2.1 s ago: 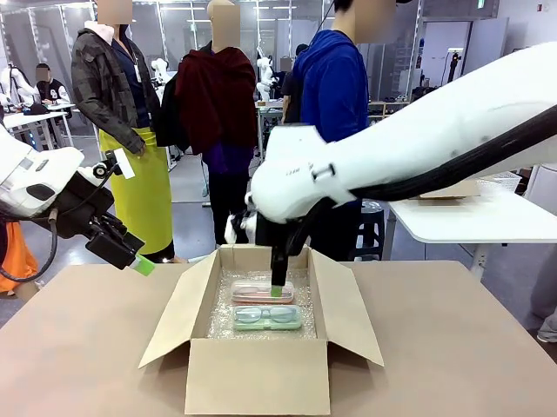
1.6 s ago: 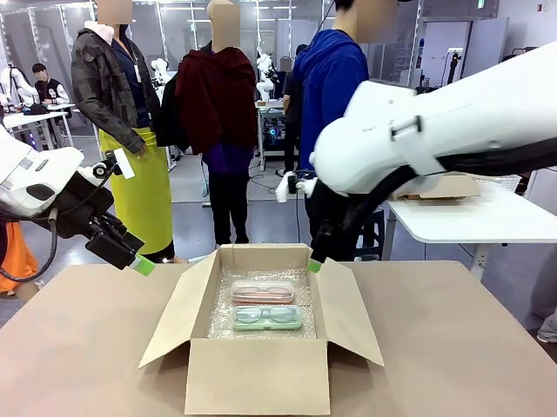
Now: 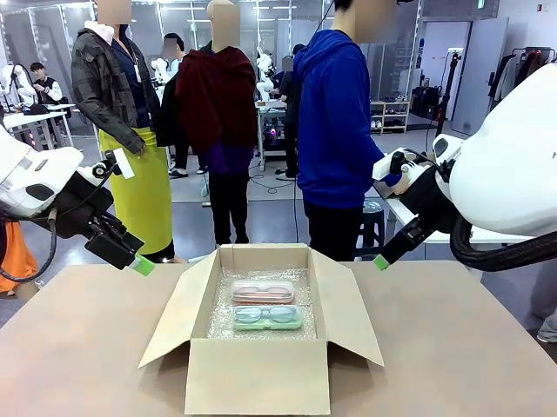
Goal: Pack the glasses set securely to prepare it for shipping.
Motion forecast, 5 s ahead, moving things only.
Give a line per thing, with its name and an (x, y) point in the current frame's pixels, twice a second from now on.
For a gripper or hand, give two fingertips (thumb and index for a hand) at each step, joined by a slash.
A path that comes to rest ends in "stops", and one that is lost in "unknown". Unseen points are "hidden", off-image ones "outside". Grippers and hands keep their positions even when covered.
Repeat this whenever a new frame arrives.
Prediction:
robot's left gripper: (151, 270)/(143, 248) (151, 270)/(143, 248) (147, 263)/(139, 248) (134, 244)/(121, 253) (149, 273)/(135, 290) (151, 274)/(136, 292) (154, 280)/(139, 298) (163, 296)/(148, 316) (174, 301)/(158, 323) (177, 299)/(163, 325) (172, 305)/(170, 312)

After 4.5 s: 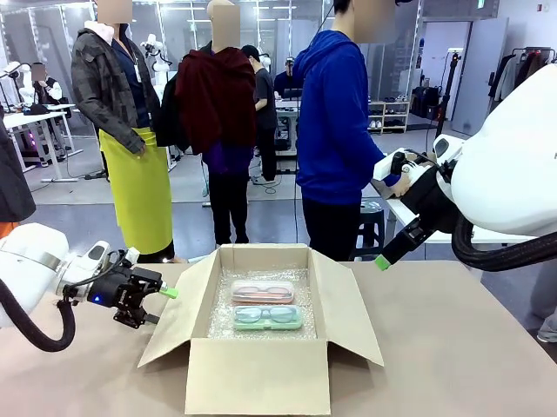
cardboard box with glasses cases: (261, 327) (265, 326) (268, 325) (272, 325) (271, 325) (270, 325) (225, 331) (160, 329) (111, 328) (77, 330) (77, 330)
pink glasses case: (263, 292) (266, 292) (270, 291) (272, 291) (271, 291) (271, 291) (239, 294) (185, 294) (138, 295) (101, 298) (101, 298)
green glasses case: (267, 318) (272, 317) (276, 317) (279, 316) (279, 316) (278, 316) (241, 320) (182, 319) (130, 321) (88, 325) (88, 325)
cardboard box with only bubble wrap: (431, 181) (430, 180) (429, 179) (429, 179) (429, 179) (429, 179) (429, 178) (429, 175) (434, 165) (441, 151) (440, 160)
hand on the left: (413, 175)/(416, 183) (412, 175)/(415, 183) (411, 175)/(415, 183) (411, 175)/(414, 183) (411, 175)/(414, 183) (411, 175)/(414, 183) (410, 175)/(414, 183) (409, 174)/(412, 181) (403, 164)/(406, 172) (395, 150)/(398, 160) (386, 156)/(385, 182)
hand on the right: outside outside outside outside outside outside outside outside outside (431, 122)/(438, 120) (446, 136)/(455, 134)
robot's left gripper: (177, 299)/(163, 325) (172, 305)/(170, 312) (166, 301)/(165, 303) (168, 301)/(168, 301) (168, 302)/(168, 303) (166, 302)/(166, 302) (126, 305)/(126, 306) (59, 300)/(59, 301) outside outside outside

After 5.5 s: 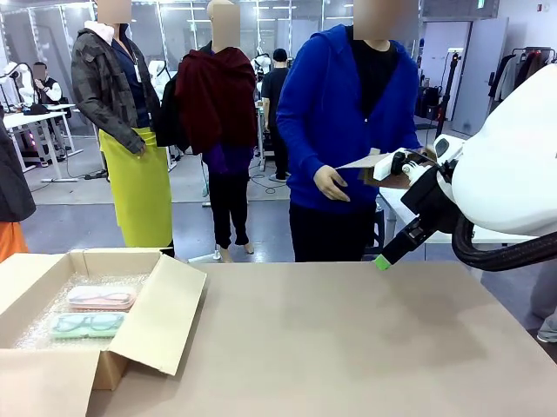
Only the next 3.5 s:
cardboard box with only bubble wrap: (413, 169) (334, 220) (288, 265) (265, 307) (264, 314) stops
hand on the left: (346, 184)/(350, 200) (290, 189)/(285, 200) (255, 208)/(243, 216) (234, 235)/(218, 242) (231, 238)/(217, 246) (223, 242)/(214, 248) (284, 235)/(276, 241) (345, 227)/(339, 235)
hand on the right: (418, 155)/(427, 155) (356, 190)/(367, 188) (323, 218)/(336, 215) (310, 241)/(324, 237) (313, 244)/(323, 248) (335, 238)/(336, 245) (342, 221)/(344, 226) (350, 203)/(352, 208)
robot's left gripper: outside outside outside outside/(0, 207) (12, 249)/(18, 226) (20, 253)/(25, 230) stops

